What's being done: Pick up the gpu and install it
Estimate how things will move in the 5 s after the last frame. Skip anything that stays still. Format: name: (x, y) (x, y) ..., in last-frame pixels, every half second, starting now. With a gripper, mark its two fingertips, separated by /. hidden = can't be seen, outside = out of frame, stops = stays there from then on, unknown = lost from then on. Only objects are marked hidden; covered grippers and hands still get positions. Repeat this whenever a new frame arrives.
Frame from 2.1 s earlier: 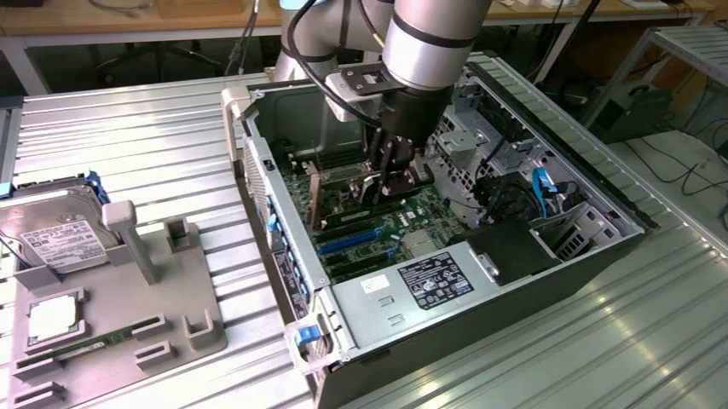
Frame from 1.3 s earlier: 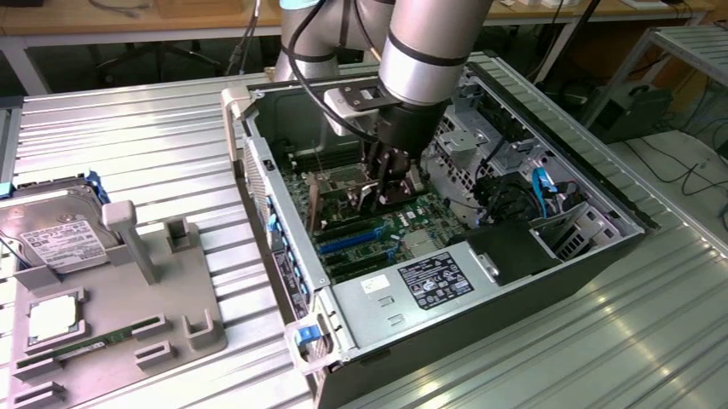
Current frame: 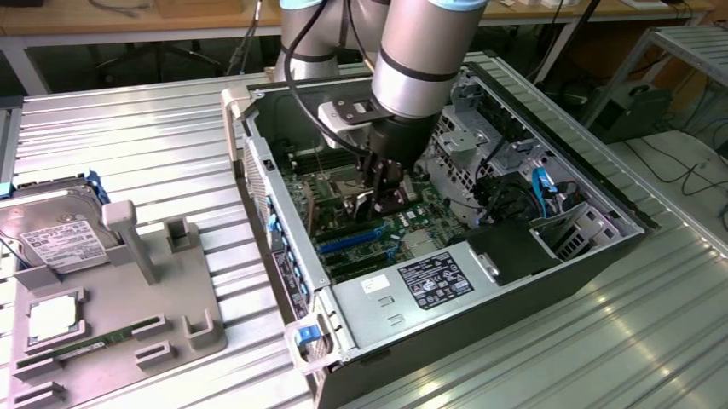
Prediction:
green graphics card: (357, 206) (356, 210) (354, 215) (351, 218) (350, 220) (348, 222) stops
gripper: (369, 201)/(375, 212) (368, 205)/(373, 216) (365, 209)/(370, 220) (363, 213)/(368, 223) (360, 214)/(365, 225) (359, 216)/(365, 227) stops

